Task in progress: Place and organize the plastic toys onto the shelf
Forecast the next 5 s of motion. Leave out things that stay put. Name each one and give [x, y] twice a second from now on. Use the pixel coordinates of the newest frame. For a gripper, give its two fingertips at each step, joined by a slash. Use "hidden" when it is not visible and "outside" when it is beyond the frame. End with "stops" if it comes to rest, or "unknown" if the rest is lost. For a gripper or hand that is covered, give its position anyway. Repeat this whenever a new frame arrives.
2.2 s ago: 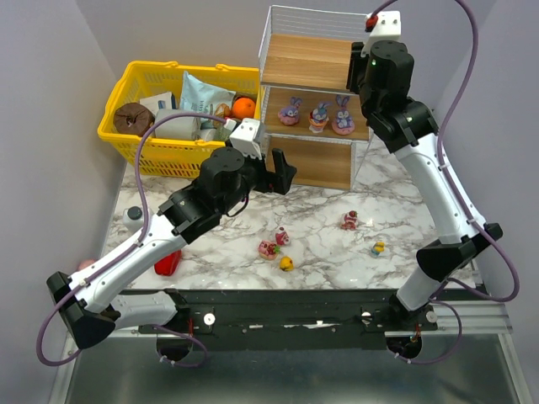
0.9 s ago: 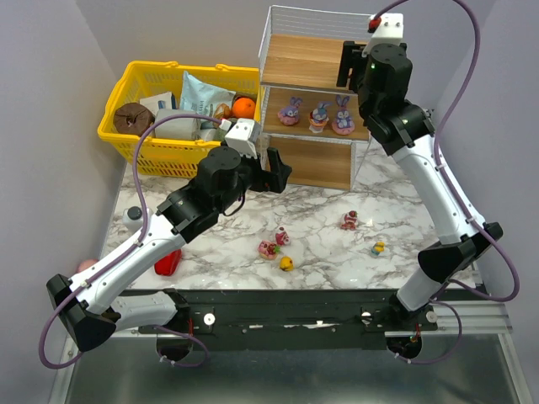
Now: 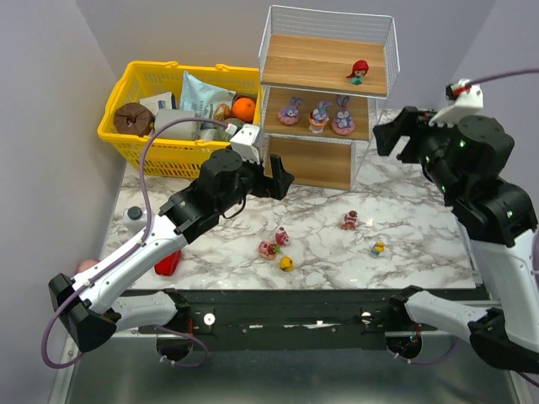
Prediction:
blonde figurine in blue dress: [378, 249] [378, 249] [378, 249] [378, 249] [378, 248] [374, 242] [362, 225] [345, 208] [341, 212] [342, 213] [344, 208]
robot's left gripper: [265, 168]/[293, 176] [279, 183]/[304, 193] [279, 183]/[304, 193] [277, 184]/[302, 195] [277, 185]/[302, 195] [277, 185]/[302, 195] [300, 196]/[318, 212] [330, 207]/[341, 228] [335, 211]/[343, 226] [339, 213]/[344, 222] [342, 215]/[344, 219]
robot's right gripper: [376, 125]/[407, 128] [364, 221]/[389, 232] [372, 241]/[392, 255] [370, 240]/[386, 251] [372, 241]/[386, 251] [373, 243]/[381, 248] [359, 216]/[366, 221] [345, 202]/[351, 206] [342, 206]/[347, 209] stops

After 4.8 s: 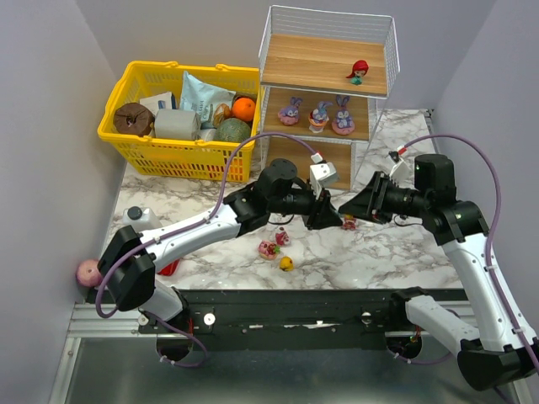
blonde figurine in blue dress: [342, 214] [349, 196] [353, 171] [354, 161] [342, 121] hidden hidden hidden hidden hidden hidden
robot's left gripper: [341, 217]/[343, 222] [348, 203]/[352, 207] [355, 179]/[359, 181] [355, 174]/[360, 176] [308, 162]/[334, 171] [242, 165]/[272, 167] [234, 166]/[264, 167] [231, 166]/[261, 166] stops
robot's right gripper: [341, 209]/[345, 212] [341, 185]/[353, 192] [343, 165]/[353, 167] [347, 157]/[351, 158] [335, 110]/[341, 111] [319, 63]/[329, 64] [316, 63]/[326, 63] [316, 64]/[325, 64] [313, 68]/[329, 69] [309, 69]/[331, 70] [324, 66]/[350, 67]

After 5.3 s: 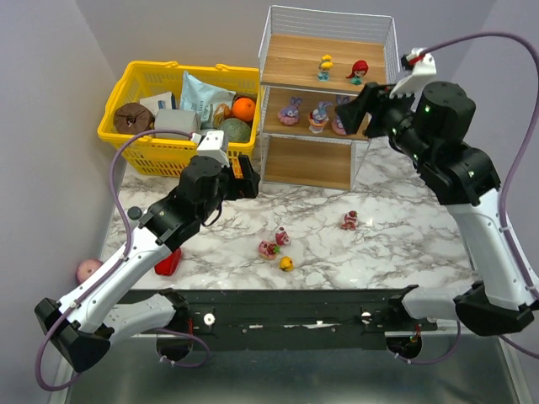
yellow-haired figurine in dark dress: [286, 264] [286, 264] hidden hidden hidden hidden [300, 186] hidden hidden hidden hidden
robot's left gripper: [229, 175]/[258, 175] [226, 177]/[256, 178] [223, 179]/[253, 180] [223, 179]/[252, 181] [228, 181]/[256, 188] [259, 183]/[278, 205] [284, 178]/[295, 200] [292, 178]/[301, 195] [300, 189]/[300, 190] [298, 180]/[298, 180] [296, 173]/[296, 173]
robot's right gripper: [335, 108]/[361, 105] [283, 234]/[305, 219] [272, 263]/[291, 250] [277, 264]/[287, 259] [272, 233]/[284, 228] [295, 181]/[307, 178] [291, 183]/[302, 179] [289, 183]/[300, 180] [290, 180]/[301, 177] [288, 170]/[300, 168] [286, 160]/[300, 159]

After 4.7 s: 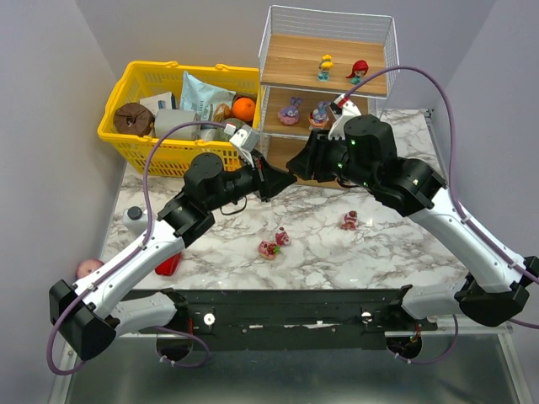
robot's left gripper: [297, 177]/[297, 177] [295, 168]/[295, 168] [293, 157]/[293, 157] [286, 152]/[298, 152] [254, 158]/[279, 155] [240, 167]/[268, 163] [237, 165]/[265, 161] [235, 164]/[263, 160] [234, 164]/[261, 159] [231, 165]/[258, 159] [229, 165]/[256, 159]
robot's right gripper: [288, 165]/[300, 164] [281, 156]/[303, 156] [280, 139]/[298, 140] [278, 127]/[292, 128] [286, 79]/[302, 79] [286, 79]/[301, 78] [283, 74]/[298, 73] [281, 68]/[296, 67] [277, 65]/[293, 64] [274, 63]/[290, 61] [270, 64]/[292, 62]

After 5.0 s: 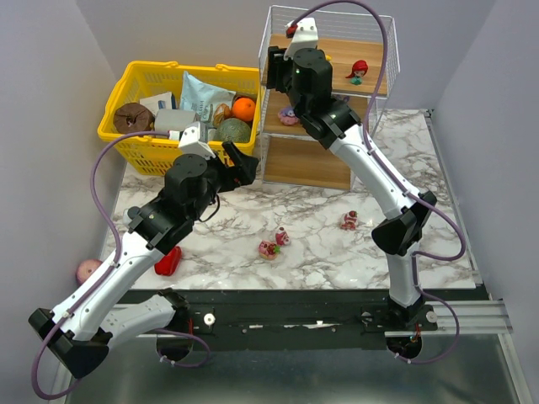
robot's left gripper: [229, 165]/[256, 159] [228, 164]/[255, 158] [227, 165]/[254, 159] [227, 166]/[254, 160] [228, 168]/[255, 164] [228, 169]/[256, 166] [229, 169]/[256, 166] [227, 169]/[255, 165] [225, 168]/[253, 164] [219, 179]/[247, 178] [206, 200]/[233, 201]
robot's right gripper: [270, 64]/[292, 62] [267, 64]/[294, 61] [271, 53]/[300, 51] [300, 31]/[332, 30] [328, 145]/[358, 136] [332, 218]/[359, 218] [336, 219]/[360, 223] [342, 215]/[357, 218] [336, 207]/[350, 209] [326, 182]/[340, 185] [322, 185]/[335, 188]

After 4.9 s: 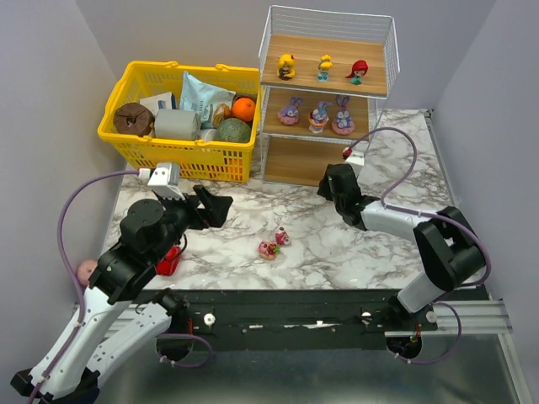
robot's left gripper: [205, 196]/[232, 197] [206, 208]/[232, 209] [202, 209]/[229, 210] [203, 209]/[229, 211] [204, 209]/[230, 210] [204, 210]/[230, 211] [204, 212]/[230, 213] [205, 209]/[232, 209] [203, 194]/[231, 191] stops
robot's right gripper: [323, 182]/[336, 186] [321, 183]/[334, 186] [323, 176]/[336, 179] [324, 177]/[338, 179] [324, 178]/[337, 181] [326, 193]/[340, 195] [322, 202]/[344, 205] [328, 186]/[349, 199] [331, 196]/[335, 220] [330, 193]/[330, 217] [338, 187]/[337, 209]

